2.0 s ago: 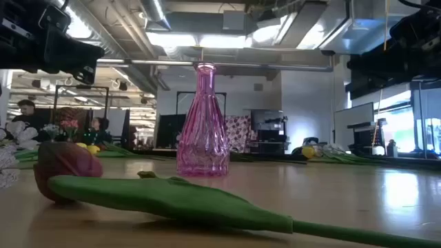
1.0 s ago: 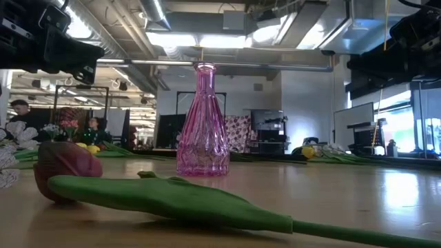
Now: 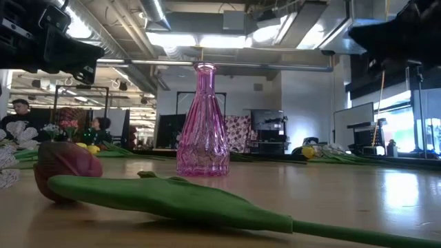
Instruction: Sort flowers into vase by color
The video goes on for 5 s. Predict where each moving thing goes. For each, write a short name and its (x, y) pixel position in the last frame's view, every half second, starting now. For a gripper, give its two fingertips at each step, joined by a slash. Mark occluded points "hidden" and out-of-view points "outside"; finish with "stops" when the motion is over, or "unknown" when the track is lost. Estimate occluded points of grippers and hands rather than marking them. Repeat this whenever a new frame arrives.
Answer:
white blossom bunch: (258, 157) (258, 157) (258, 157) (263, 155) (269, 152) (275, 151) (287, 157) (287, 157) (267, 99) (302, 12) hidden
robot's right gripper: (346, 35)/(345, 37) (283, 74)/(284, 76) (250, 125)/(256, 126) (248, 153)/(255, 154) (256, 160)/(257, 160) (296, 150)/(297, 150) (290, 151)/(296, 150) (263, 161)/(269, 160) (252, 98)/(253, 99) outside outside

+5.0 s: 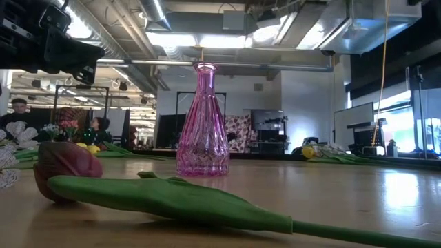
white blossom bunch: hidden hidden (382, 48) (403, 37) (412, 31) (406, 35) (406, 39) (407, 38) (407, 35) stops
robot's right gripper: outside outside outside (440, 32)/(434, 36) outside outside outside (340, 4)/(349, 4) (319, 73)/(328, 72) (319, 117)/(329, 116) (343, 157)/(353, 153)

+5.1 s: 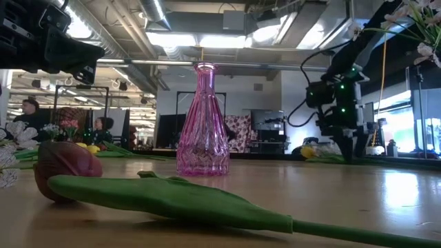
white blossom bunch: (408, 33) (408, 33) (410, 31) (413, 30) (415, 30) (418, 32) (420, 33) (420, 33) (420, 34) (419, 36) (407, 52)
white blossom bunch: (353, 156) (313, 156) (315, 156) stops
yellow tulip: (329, 156) (294, 157) (290, 159) (287, 161) stops
robot's right gripper: (342, 160)/(351, 157) (305, 150)/(312, 156) (327, 123)/(324, 122) (409, 128)/(387, 128) outside/(432, 135) outside/(427, 134) outside outside outside outside outside/(436, 144)

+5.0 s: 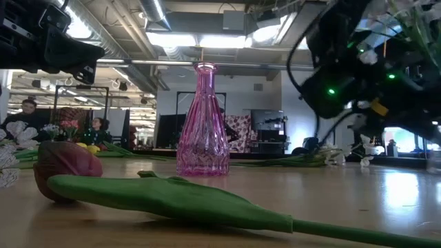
white blossom bunch: (407, 52) (395, 57) (386, 59) (386, 61) (384, 62) (381, 62) (379, 62) stops
white blossom bunch: (318, 156) (318, 156) (318, 156) (318, 156) (316, 156) (311, 157) (306, 157) (302, 157) (300, 156) (298, 155) (275, 107)
yellow tulip: (286, 161) (286, 161) (286, 161) (286, 161) (287, 161) (288, 161) (290, 161) (290, 160) (289, 159) (288, 158) (259, 124)
clear glass vase: (435, 134) (423, 131) (414, 130) stops
robot's right gripper: outside/(436, 144) (425, 148)/(401, 147) (413, 153)/(382, 150) (355, 133)/(335, 132) (282, 134)/(299, 133) (287, 152)/(310, 151) (278, 159)/(290, 159) (283, 149)/(293, 148) (293, 150)/(307, 150) (293, 158)/(300, 158) (269, 104)/(270, 105)

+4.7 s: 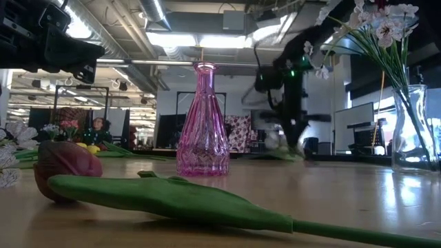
white blossom bunch: (376, 62) (376, 62) (376, 62) (376, 62) (376, 62) (381, 61) (385, 60) (381, 62) (382, 60) (391, 55) (397, 52)
white blossom bunch: (285, 149) (267, 80) (260, 26) hidden hidden (417, 37) (414, 45) (412, 47) (410, 55) (418, 59) (421, 59)
yellow tulip: (278, 153) (245, 105) (241, 147) (243, 156) stops
clear glass vase: (414, 130) (414, 130) (414, 130) (414, 130) (414, 130) (414, 130) (414, 130) (414, 130) (415, 130) (425, 129) (431, 129)
robot's left gripper: (102, 53)/(102, 53) (102, 53)/(102, 53) (102, 53)/(102, 53) (102, 53)/(102, 53) (102, 53)/(102, 53) (102, 53)/(102, 53) (102, 53)/(102, 53) (102, 53)/(102, 53) (112, 56)/(112, 56) outside outside
robot's right gripper: (287, 147)/(288, 147) (264, 82)/(265, 82) (245, 49)/(245, 49) outside outside outside outside (399, 1)/(399, 1) (389, 10)/(388, 10) (394, 33)/(394, 33) (423, 14)/(403, 30)

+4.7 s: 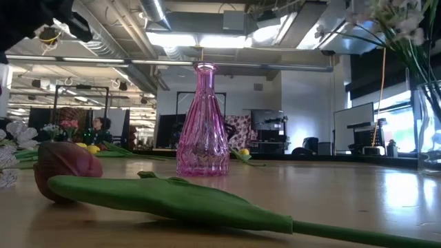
white blossom bunch: (422, 59) (420, 59) (418, 60) (418, 61) (418, 61) (418, 61) (418, 61) (418, 61) (418, 61) (416, 62) (409, 65)
robot's left gripper: outside outside outside (147, 28)/(147, 28) outside outside outside (73, 99)/(73, 99) (75, 100)/(75, 100) (69, 96)/(69, 96) (58, 99)/(58, 99)
robot's right gripper: (398, 30)/(394, 34) (435, 14)/(411, 32) outside/(422, 22) outside/(404, 7) outside/(395, 2) outside outside outside outside outside (419, 105)/(437, 109)

